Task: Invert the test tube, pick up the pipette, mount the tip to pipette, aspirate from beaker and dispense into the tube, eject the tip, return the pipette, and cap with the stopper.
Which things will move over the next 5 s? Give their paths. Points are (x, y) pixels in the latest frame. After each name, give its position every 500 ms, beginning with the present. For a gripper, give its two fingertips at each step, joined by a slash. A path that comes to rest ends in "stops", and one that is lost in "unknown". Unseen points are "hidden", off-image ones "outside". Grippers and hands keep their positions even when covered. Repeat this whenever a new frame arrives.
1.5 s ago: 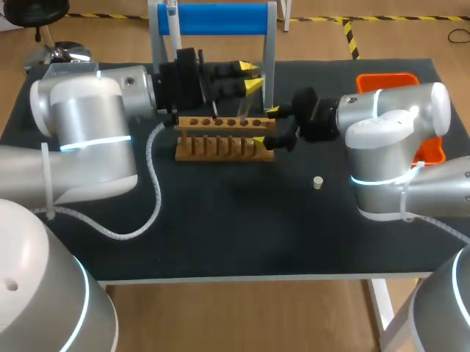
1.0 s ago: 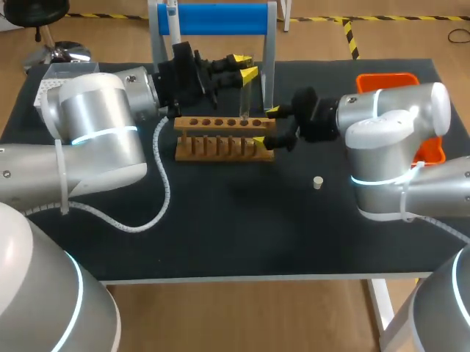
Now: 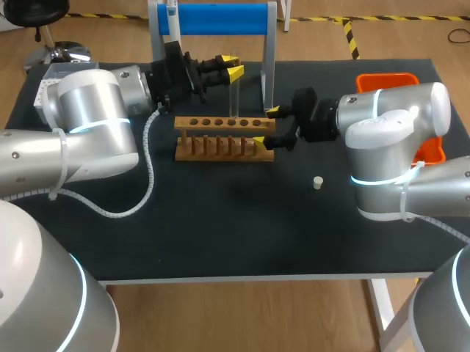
clear glass test tube: (234, 86) (233, 89) (233, 92) (232, 95) (231, 97) (230, 99) (230, 101) (230, 104) (231, 106) (231, 109) (231, 112)
robot's left gripper: (241, 61)/(243, 66) (240, 62)/(242, 68) (238, 67)/(241, 72) (238, 71)/(240, 77) (235, 75)/(238, 81) (235, 79)/(237, 84) (236, 82)/(238, 87) (236, 84)/(238, 89) (236, 87)/(238, 92) (236, 92)/(238, 96) (235, 89)/(241, 99)

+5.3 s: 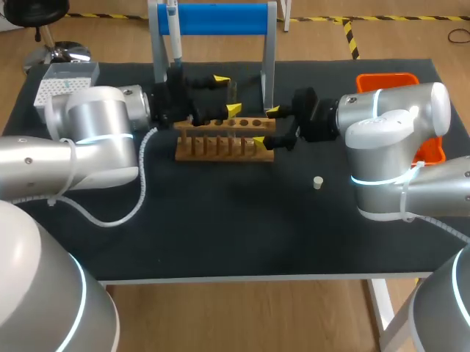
robot's left gripper: (231, 83)/(241, 103) (193, 86)/(208, 109) (161, 95)/(180, 120) (113, 94)/(138, 114) (36, 110)/(69, 121) (29, 100)/(64, 107) (35, 93)/(69, 98) (37, 89)/(70, 93) (40, 84)/(72, 87) (47, 80)/(71, 83) (52, 79)/(72, 81)

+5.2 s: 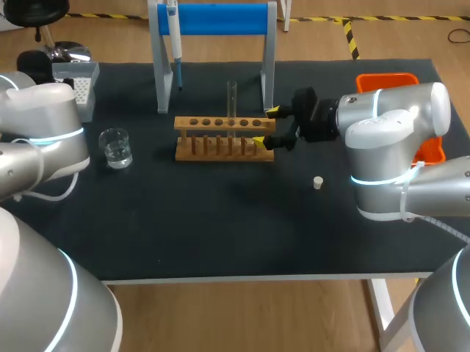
robot's left gripper: (54, 79)/(71, 81) (58, 80)/(71, 81) (60, 80)/(71, 81) (62, 81)/(70, 82) (64, 81)/(69, 81) (65, 81)/(68, 81) (64, 75)/(67, 76) (60, 65)/(63, 65) (59, 54)/(61, 54) (95, 54)/(97, 55) (110, 71)/(112, 72)

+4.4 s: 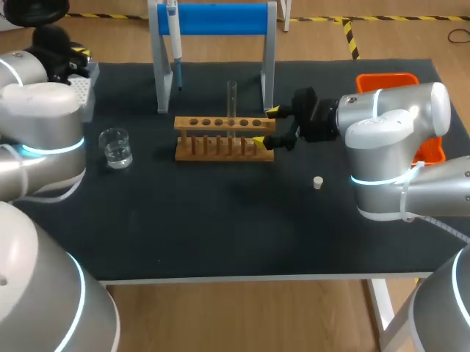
blue pipette tip: hidden hidden hidden (137, 103) (181, 115) (222, 126) (239, 131) stops
robot's left gripper: (86, 52)/(88, 53) (116, 70)/(118, 72) (99, 71)/(101, 73) (141, 91)/(142, 93) (190, 103)/(191, 105) (228, 113)/(229, 115) (246, 119)/(247, 121) stops
robot's right gripper: (252, 140)/(264, 117) (252, 140)/(264, 117) (252, 140)/(264, 117) (252, 140)/(264, 117) (252, 140)/(264, 117) (252, 140)/(264, 117) (252, 140)/(264, 117) (252, 140)/(264, 117) (260, 146)/(271, 122) (283, 167)/(289, 138) (305, 174)/(301, 142)

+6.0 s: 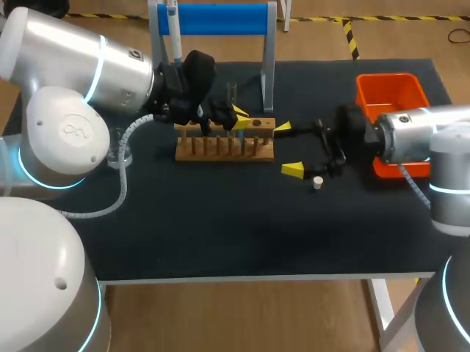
blue pipette tip: (242, 131) (242, 131) (242, 131) (242, 131) (242, 131) (243, 132) (248, 134) (254, 136) (267, 141) (314, 156) (345, 163)
robot's left gripper: (248, 119)/(249, 121) (248, 119)/(249, 121) (248, 119)/(249, 121) (248, 119)/(249, 121) (248, 119)/(249, 121) (248, 119)/(249, 121) (248, 119)/(249, 121) (247, 116)/(250, 124) (243, 106)/(255, 134) stops
robot's right gripper: (280, 167)/(271, 136) (263, 163)/(256, 133) (250, 154)/(244, 125) (242, 150)/(236, 122) (235, 146)/(230, 123) (230, 142)/(226, 127) (227, 136)/(226, 134) (228, 136)/(227, 134) (250, 144)/(250, 142) (299, 161)/(298, 159) (333, 166)/(332, 164)

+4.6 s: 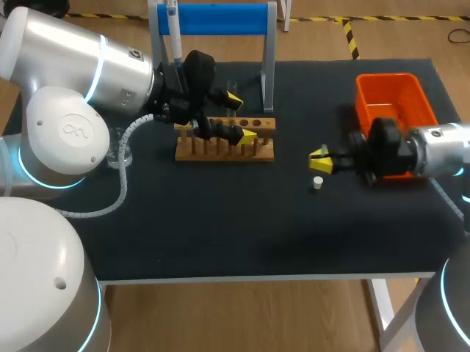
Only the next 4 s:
blue pipette tip: (323, 159) (351, 164) stops
robot's left gripper: (243, 106)/(255, 135) (243, 106)/(255, 135) (243, 106)/(255, 135) (236, 103)/(249, 131) (188, 80)/(207, 104) (157, 60)/(183, 76) (158, 52)/(188, 63) (154, 43)/(188, 51) (155, 36)/(191, 41)
robot's right gripper: (307, 162)/(306, 160) (336, 167)/(335, 165) stops

